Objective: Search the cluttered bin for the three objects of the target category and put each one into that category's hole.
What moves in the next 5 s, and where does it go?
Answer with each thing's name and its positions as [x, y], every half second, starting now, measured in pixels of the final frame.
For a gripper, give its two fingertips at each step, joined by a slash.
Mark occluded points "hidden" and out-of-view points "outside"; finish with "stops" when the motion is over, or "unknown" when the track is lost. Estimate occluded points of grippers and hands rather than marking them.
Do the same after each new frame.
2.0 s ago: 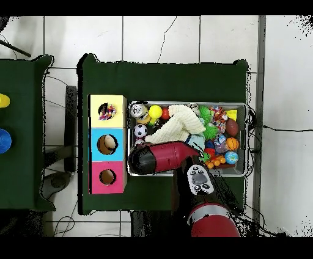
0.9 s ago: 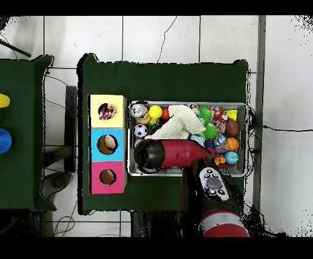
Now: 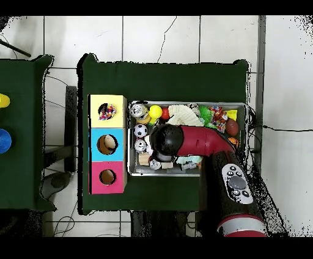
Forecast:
gripper: [167, 148]/[167, 148] [170, 136]/[170, 136] [173, 128]/[173, 128] [183, 126]/[183, 126] [196, 125]/[196, 125] [192, 126]/[192, 126] [187, 124]/[187, 124] [185, 127]/[185, 127] [192, 121]/[192, 121] [199, 109]/[199, 109] [205, 107]/[205, 107]

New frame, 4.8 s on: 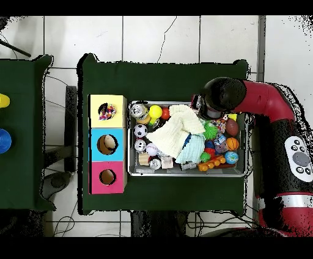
gripper: [201, 107]/[201, 107] [208, 105]/[208, 105] [207, 107]/[207, 107] [206, 108]/[206, 108] [205, 108]/[206, 109] [202, 108]/[211, 110] [208, 109]/[217, 111] [210, 109]/[219, 110] [210, 109]/[218, 110] [214, 109]/[214, 109] [213, 110]/[213, 110]

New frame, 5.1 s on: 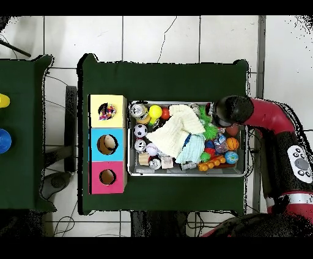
multicolored patterned cloth: [218, 119] hidden hidden hidden hidden hidden hidden [134, 129] [122, 125] hidden hidden
gripper: [213, 110]/[213, 110] [201, 105]/[201, 105] [193, 100]/[193, 100] [194, 105]/[194, 105] [183, 113]/[183, 113] [165, 115]/[165, 115] [151, 118]/[151, 118] [142, 117]/[142, 117] [130, 115]/[130, 115] [112, 107]/[112, 107] [106, 106]/[106, 106]

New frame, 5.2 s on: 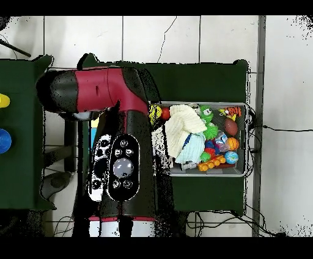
gripper: [109, 103]/[109, 103] [117, 98]/[117, 98] [115, 105]/[115, 105] [106, 108]/[106, 108] [97, 113]/[97, 113] [95, 113]/[95, 113] [97, 114]/[97, 114] [100, 113]/[100, 113] [102, 112]/[102, 112] [104, 113]/[104, 113] [106, 113]/[106, 113]

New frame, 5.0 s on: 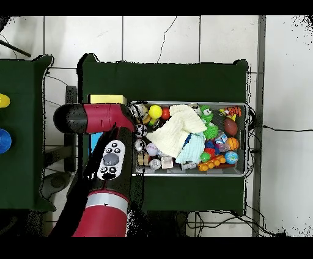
gripper: [106, 113]/[106, 113] [107, 113]/[107, 113] [110, 111]/[110, 111] [110, 111]/[110, 111] [110, 111]/[110, 111] [110, 111]/[110, 111] [110, 111]/[110, 111] [110, 111]/[110, 111] [107, 109]/[114, 112] stops

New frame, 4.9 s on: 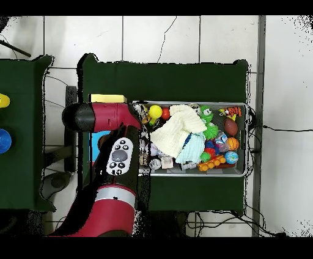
gripper: [107, 109]/[114, 112] [107, 109]/[114, 112] [107, 109]/[114, 112] [107, 109]/[114, 112] [111, 110]/[112, 110] [111, 110]/[112, 110] [112, 110]/[112, 110] [113, 111]/[113, 111] [113, 114]/[113, 114] stops

